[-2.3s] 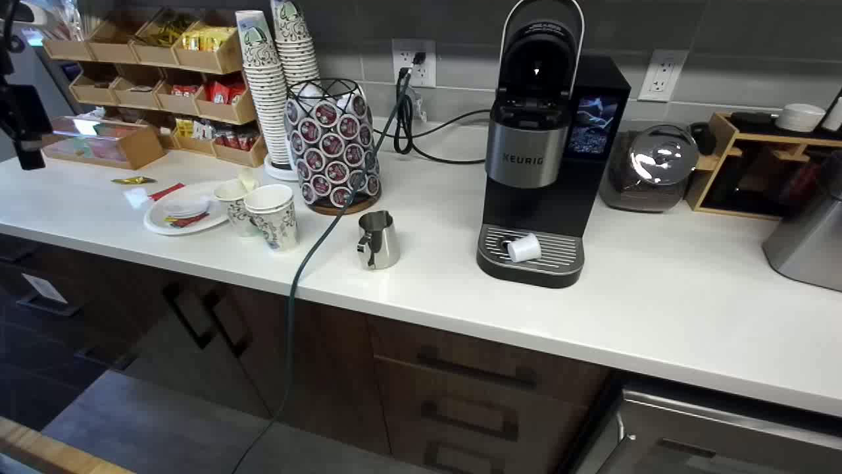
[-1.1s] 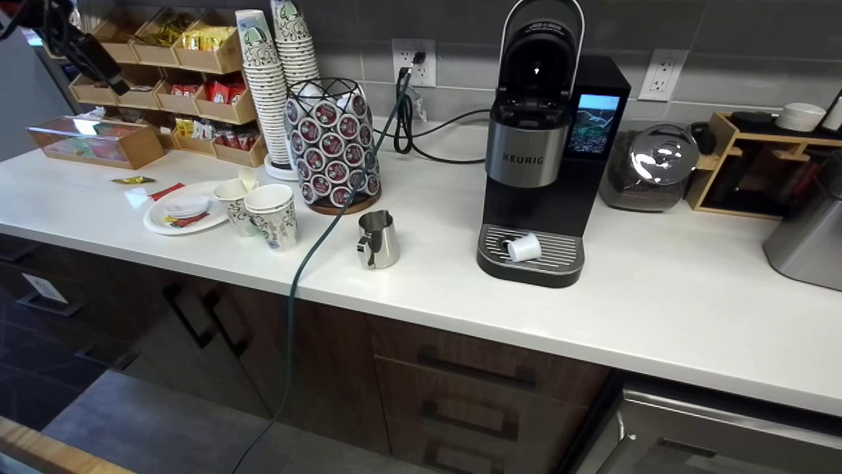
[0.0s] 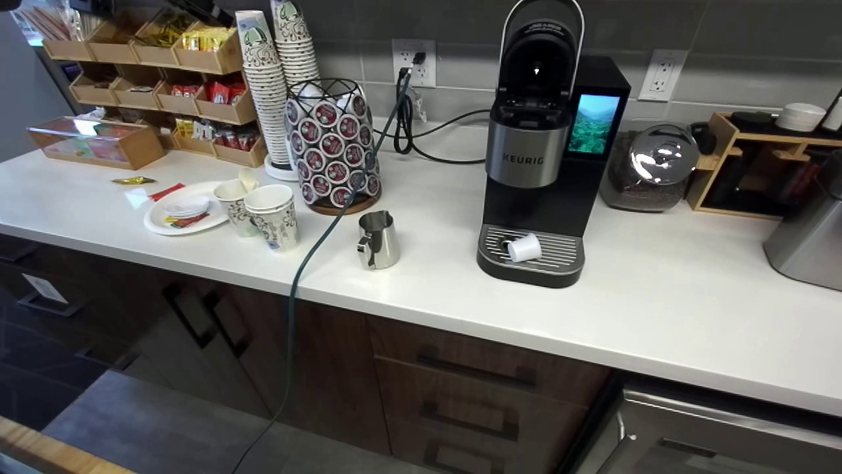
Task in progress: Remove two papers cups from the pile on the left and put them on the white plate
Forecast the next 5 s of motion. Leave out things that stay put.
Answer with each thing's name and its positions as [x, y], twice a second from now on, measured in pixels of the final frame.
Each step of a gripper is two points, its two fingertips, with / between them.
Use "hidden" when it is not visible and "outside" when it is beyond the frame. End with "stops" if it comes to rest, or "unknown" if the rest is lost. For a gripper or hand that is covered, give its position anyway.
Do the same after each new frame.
gripper: [231, 23]/[210, 20] [228, 29]/[205, 24] [221, 12]/[184, 4] [224, 8]/outside [246, 13]/[209, 2] [256, 27]/[222, 24] [259, 36]/[230, 37] [258, 46]/[228, 47] [255, 51]/[224, 47] [256, 49]/[224, 45] [261, 36]/[229, 32]

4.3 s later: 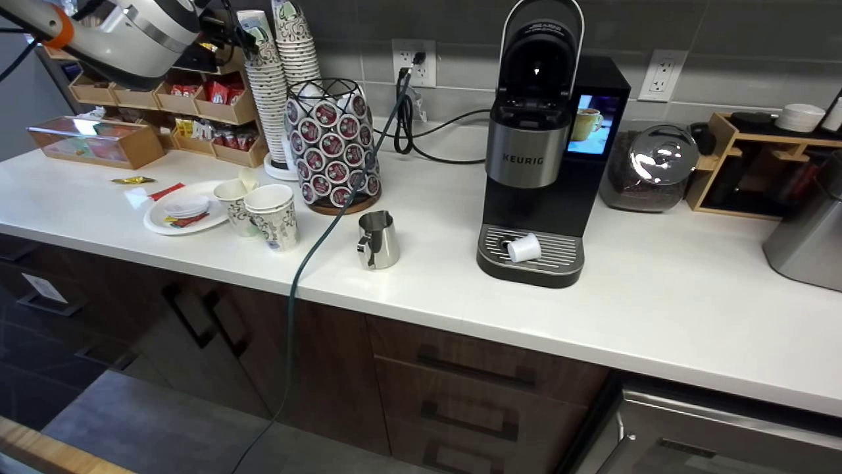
gripper: [256, 50]/[224, 45] [261, 39]/[229, 35] [261, 37]/[229, 32] [265, 27]/[234, 23] [263, 23]/[231, 18] [267, 25]/[237, 21] [268, 25]/[246, 23] [267, 15]/[245, 12] [265, 5]/[243, 1] [262, 6]/[239, 3] [257, 3]/outside

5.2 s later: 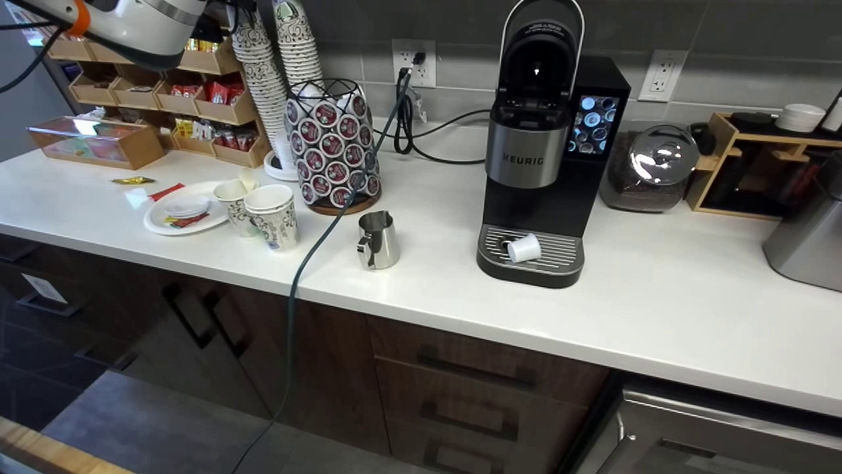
gripper: [253, 5]/[229, 1] [263, 5]/[240, 2] [266, 7]/[235, 3] [266, 14]/[236, 11] [263, 6]/[244, 3] [258, 5]/[251, 4] [267, 6]/[243, 4] [263, 8]/[233, 5] [262, 8]/[243, 6] [255, 1]/[253, 1] outside

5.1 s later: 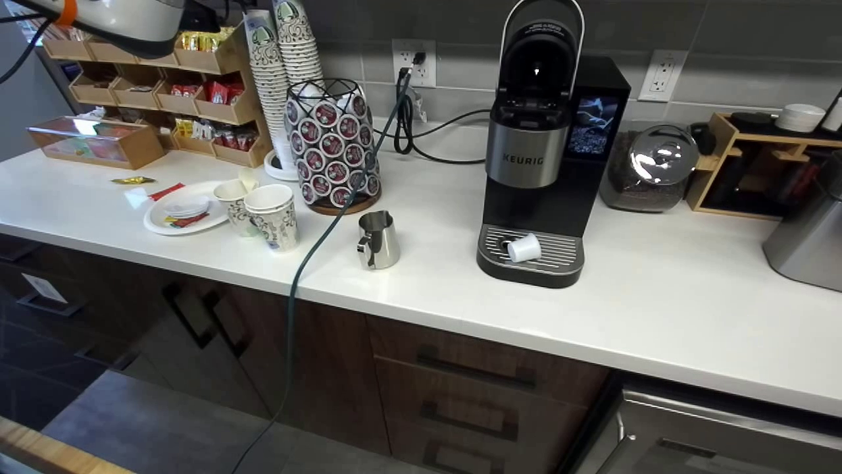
two nested patterned paper cups: [262, 38] [262, 38] [262, 38] [262, 37] [263, 26] [264, 15] [258, 12] [253, 8] [248, 6] [243, 5] [239, 4]
gripper: [255, 0]/[248, 0] [256, 4]/[231, 2] [262, 6]/[233, 4] [264, 14]/[237, 12] [265, 12]/[246, 11] outside outside outside outside outside outside

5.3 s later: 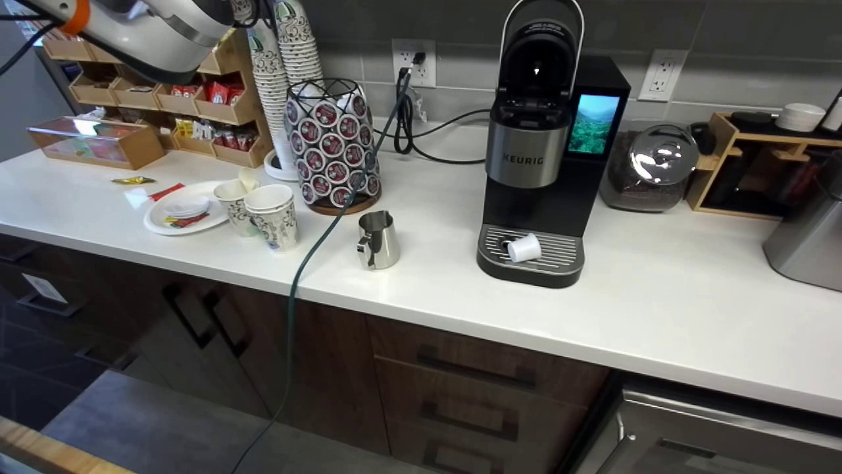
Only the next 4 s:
two nested patterned paper cups: [237, 4] hidden [205, 59] [201, 67] hidden hidden [179, 155] [185, 165] [189, 170]
gripper: outside outside [210, 27]/[179, 21] [190, 47]/[157, 39] [163, 66]/[128, 58] [175, 103]/[144, 101] [179, 125]/[150, 127] [190, 136]/[162, 139] [188, 114]/[141, 113]

